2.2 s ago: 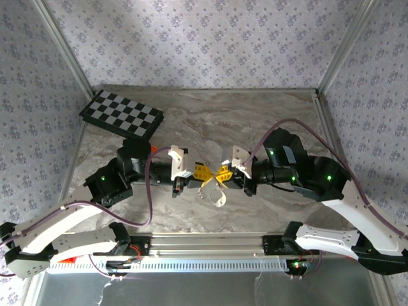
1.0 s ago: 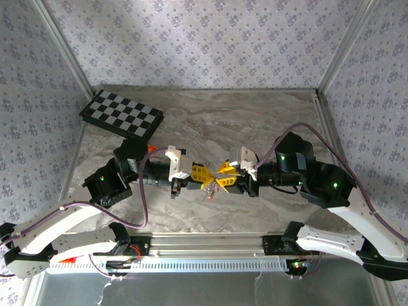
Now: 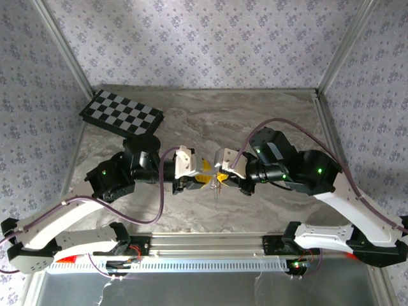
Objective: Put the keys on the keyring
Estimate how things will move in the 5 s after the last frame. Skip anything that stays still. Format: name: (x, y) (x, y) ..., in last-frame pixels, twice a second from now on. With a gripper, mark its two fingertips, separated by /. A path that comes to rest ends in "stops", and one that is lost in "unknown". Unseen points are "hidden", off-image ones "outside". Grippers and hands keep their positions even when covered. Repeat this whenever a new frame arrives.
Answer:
metal keyring plate with rings: (215, 189) (217, 190) (218, 190) (214, 189) (210, 189) (218, 184) (217, 187) (217, 187) (217, 183) (218, 182) (220, 180)
key with red tag: (219, 187) (220, 187) (221, 187) (218, 187) (215, 176) (224, 184) (224, 186) (223, 185) (223, 184) stops
robot's left gripper: (210, 169)/(211, 177) (213, 170)/(213, 177) (215, 174)/(215, 174) (215, 173)/(215, 174) (218, 169)/(218, 169) (218, 163)/(218, 169) (215, 166)/(216, 170) (216, 170)/(216, 170) (217, 168)/(217, 169) (221, 166)/(221, 166) (222, 164)/(222, 164)
robot's right gripper: (219, 177)/(219, 176) (218, 178)/(218, 177) (219, 176)/(219, 176) (218, 177)/(219, 172) (220, 172)/(220, 171) (221, 170)/(221, 170) (220, 173)/(220, 172) (221, 174)/(221, 174) (223, 176)/(224, 169) (224, 173)/(224, 166) (227, 175)/(228, 166)

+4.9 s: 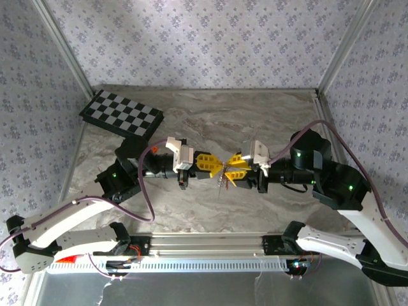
metal keyring plate with rings: (221, 180) (217, 179) (214, 176) (216, 179) (215, 180) (214, 182) (218, 181) (212, 179) stops
key with red tag: (226, 182) (222, 181) (220, 181) (221, 182) (220, 184) (221, 184) (223, 182) (215, 181) (215, 178) stops
robot's left gripper: (222, 164)/(222, 164) (222, 164)/(222, 164) (222, 163)/(222, 163) (221, 162)/(221, 162) (221, 162)/(221, 162) (221, 162)/(221, 162) (218, 162)/(218, 162) (214, 163)/(214, 163) (212, 165)/(212, 165) (205, 165)/(205, 165) (202, 163)/(203, 167)
robot's right gripper: (226, 174)/(227, 165) (226, 175)/(227, 167) (224, 173)/(224, 168) (222, 174)/(223, 168) (222, 178)/(223, 167) (218, 175)/(219, 168) (223, 169)/(223, 168) (220, 162)/(220, 162) (219, 163)/(219, 162) (217, 164)/(217, 164) (215, 161)/(216, 161)

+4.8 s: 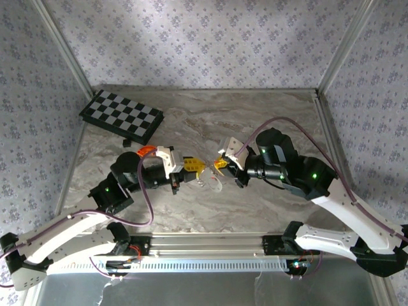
metal keyring plate with rings: (210, 179) (208, 172) (218, 156) (215, 155) (214, 158) (215, 166) (215, 174) stops
key with red tag: (214, 178) (211, 169) (208, 154) (207, 151) (207, 156) (208, 174) (227, 196) (222, 201) stops
robot's left gripper: (203, 164)/(203, 164) (194, 157)/(202, 171) (183, 157)/(197, 174) (180, 156)/(197, 174) (179, 154)/(196, 173) (179, 153)/(196, 172) (184, 152)/(201, 170) (180, 153)/(199, 168) (157, 146)/(181, 155) (112, 150)/(138, 146) (100, 161)/(123, 153)
robot's right gripper: (216, 164)/(216, 163) (214, 157)/(214, 156) (216, 141)/(216, 140) (211, 138)/(211, 137) (210, 147)/(211, 146) (215, 168)/(216, 168) (221, 191)/(221, 191) (223, 191)/(228, 188) (247, 165)/(270, 158) (276, 159)/(301, 163) (281, 159)/(304, 165)

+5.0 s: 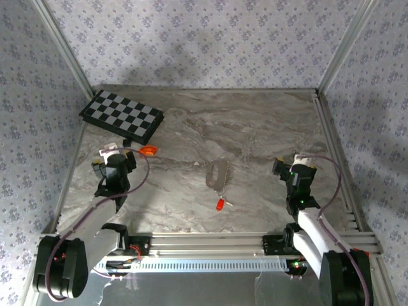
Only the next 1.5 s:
robot's left gripper: (100, 161)/(123, 153) (104, 157)/(127, 150) (110, 151)/(132, 148) (110, 148)/(132, 145)
robot's right gripper: (281, 159)/(304, 165) (279, 154)/(302, 158) (276, 147)/(298, 150) (278, 144)/(300, 147)

